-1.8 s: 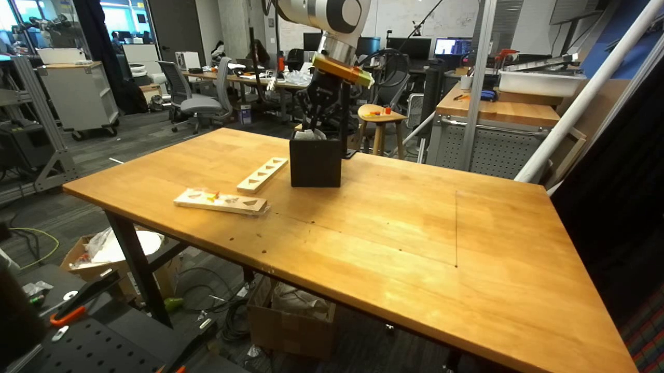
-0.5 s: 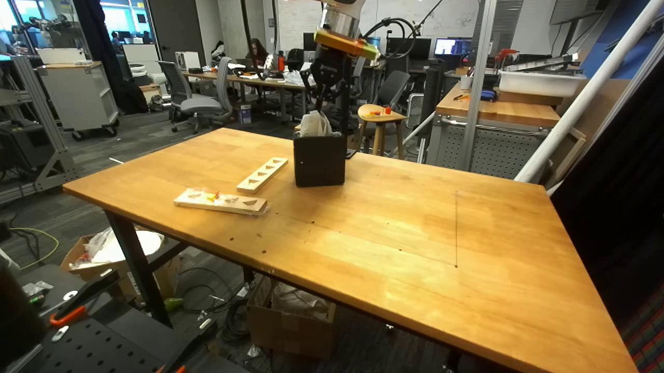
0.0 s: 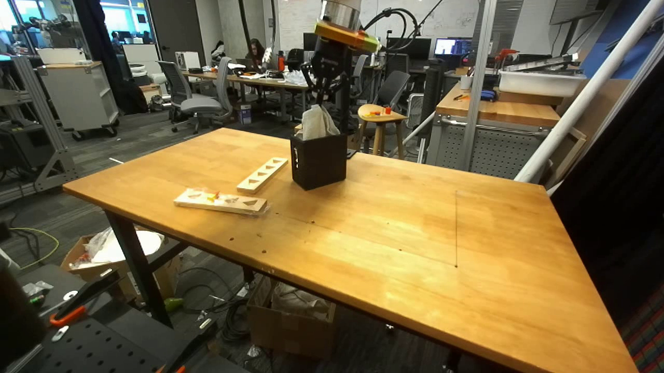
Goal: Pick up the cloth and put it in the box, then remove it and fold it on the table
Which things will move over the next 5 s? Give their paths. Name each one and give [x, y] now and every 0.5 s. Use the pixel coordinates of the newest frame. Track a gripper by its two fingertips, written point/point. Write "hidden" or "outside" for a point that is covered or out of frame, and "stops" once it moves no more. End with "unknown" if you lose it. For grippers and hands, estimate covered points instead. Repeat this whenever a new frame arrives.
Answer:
white cloth: [317, 138] [317, 136] [317, 132] [319, 125] [318, 116] [316, 107] [306, 102] [289, 107] [275, 111] [263, 113] [252, 117]
gripper: [319, 109]/[318, 109] [319, 108]/[318, 108] [319, 100]/[318, 100] [321, 89]/[320, 89] [323, 74]/[322, 74] [319, 59]/[318, 59] [305, 52]/[304, 52] [279, 40]/[277, 40] [259, 35]/[258, 35] [245, 38]/[244, 38] [228, 44]/[227, 44]

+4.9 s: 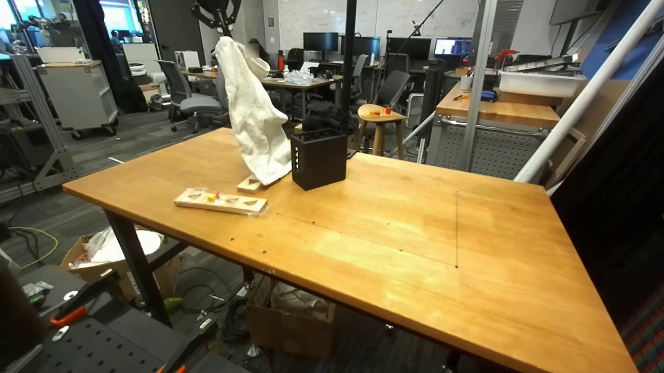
white cloth: [255, 114] [241, 124] [227, 135] [213, 139] [199, 143] [197, 146] [202, 146] [208, 146] stops
gripper: [232, 42]/[231, 42] [216, 55]/[215, 56] [188, 76]/[187, 76] [165, 83]/[164, 84] [161, 84]/[160, 84] [166, 89]/[165, 90] [183, 91]/[182, 91] [200, 92]/[199, 92] [209, 94]/[208, 94] [196, 94]/[195, 94] [193, 98]/[192, 98]

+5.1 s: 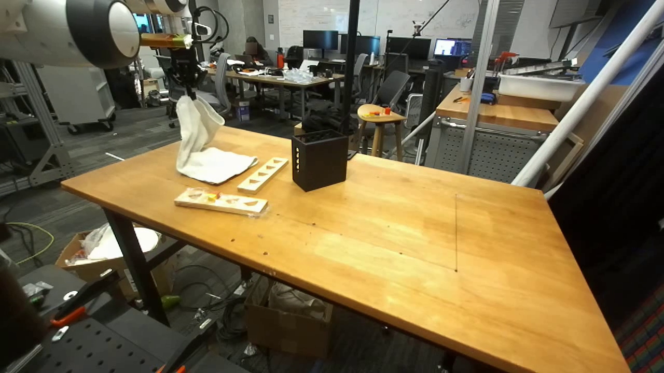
gripper: [195, 98]/[194, 98] [208, 99]/[207, 99] [209, 99]/[209, 99] [208, 99]/[207, 98] [209, 97]/[208, 97] [208, 98]/[207, 97] [208, 100]/[207, 99] [211, 102]/[211, 102] [214, 107]/[213, 107] [213, 114]/[212, 114] [218, 117]/[217, 117]

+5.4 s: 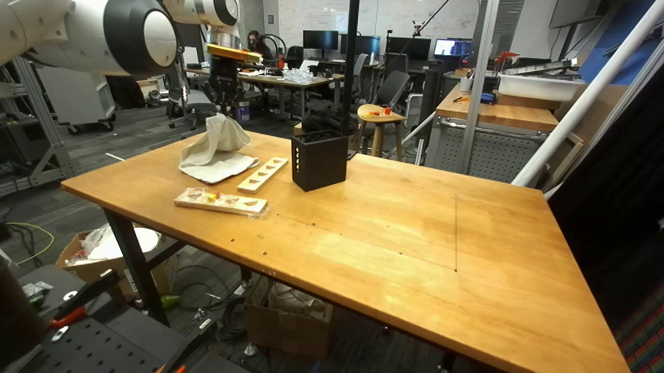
gripper: [225, 119]/[224, 119] [235, 121]/[234, 121] [243, 124]/[242, 124] [255, 129]/[242, 128] [268, 128]/[240, 125] [272, 127]/[245, 124] [273, 127]/[245, 124] [272, 128]/[244, 125] [261, 129]/[233, 125] [250, 134]/[222, 133] [252, 143]/[224, 143]

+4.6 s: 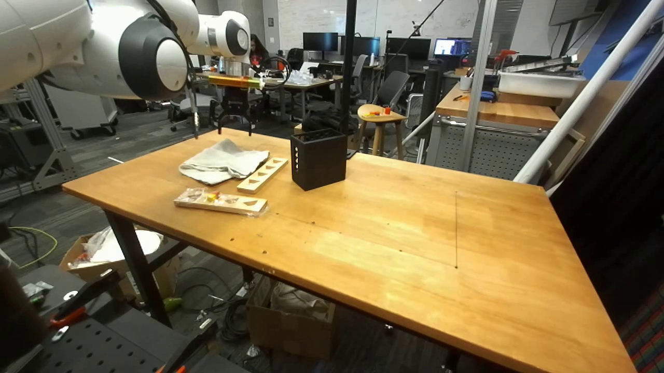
gripper: [250, 136]/[223, 134] [251, 146]/[224, 146] [246, 159]/[219, 159] [242, 157]/[215, 158] [239, 144]/[212, 146] [236, 141]/[209, 143] [227, 140]/[200, 141] [216, 136]/[188, 138] [209, 129]/[181, 132] stops

